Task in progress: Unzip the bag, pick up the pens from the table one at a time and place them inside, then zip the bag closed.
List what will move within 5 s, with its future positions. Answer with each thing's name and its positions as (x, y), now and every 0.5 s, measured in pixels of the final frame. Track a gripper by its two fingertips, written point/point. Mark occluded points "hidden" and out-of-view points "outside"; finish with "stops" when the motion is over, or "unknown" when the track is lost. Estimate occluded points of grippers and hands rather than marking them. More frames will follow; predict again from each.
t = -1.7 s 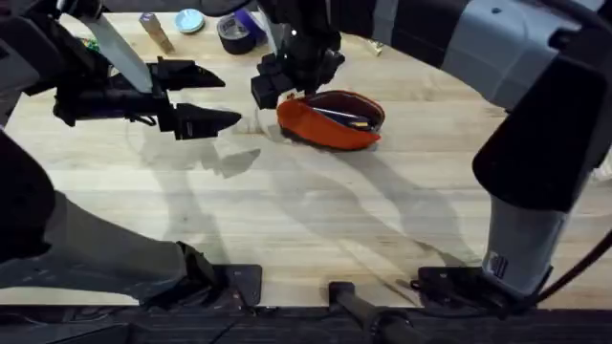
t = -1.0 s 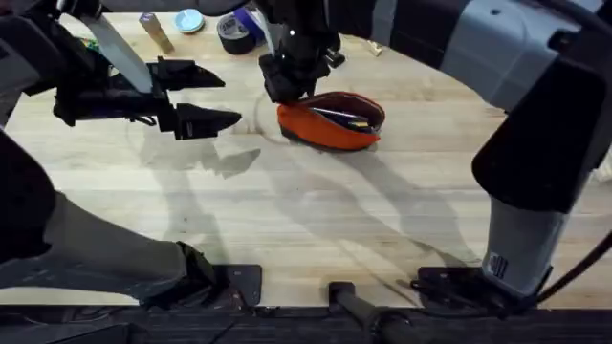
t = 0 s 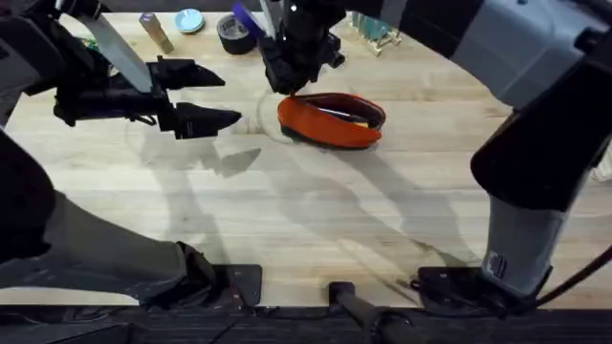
robot's left gripper: (224, 82)/(238, 109) (234, 73)/(247, 105) (254, 80)/(263, 111) (276, 91)/(281, 117) (283, 92)/(287, 112) (285, 102)/(285, 102) stops
robot's right gripper: (289, 88)/(289, 88) (287, 86)/(287, 86) (286, 85)/(286, 85) (286, 85)/(286, 85) (286, 85)/(286, 85) (286, 85)/(286, 85) (289, 87)/(289, 87) (302, 89)/(302, 89) (310, 89)/(310, 89) (313, 89)/(313, 89) (322, 89)/(322, 89)

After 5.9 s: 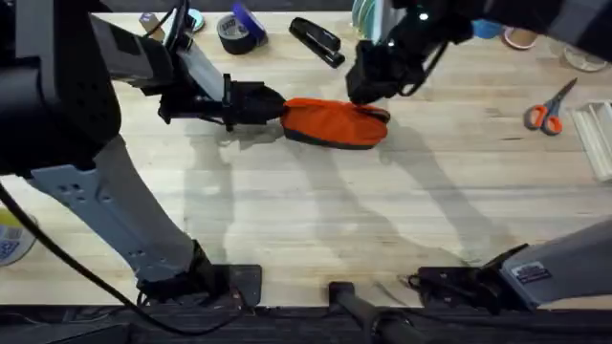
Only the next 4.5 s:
robot's left gripper: (286, 103)/(286, 103) (286, 103)/(286, 103) (287, 104)/(287, 104) (287, 104)/(287, 104) (287, 104)/(287, 104) (287, 104)/(287, 104) (287, 104)/(287, 104) (285, 101)/(287, 109) (284, 92)/(287, 109) (269, 64)/(278, 90)
robot's right gripper: (359, 99)/(359, 99) (380, 107)/(381, 107) (397, 113)/(397, 113) (412, 125)/(413, 125) (422, 131)/(422, 131) (422, 130)/(423, 130) (417, 134)/(458, 141) (443, 104)/(488, 109) (468, 88)/(519, 88) (468, 89)/(521, 85)

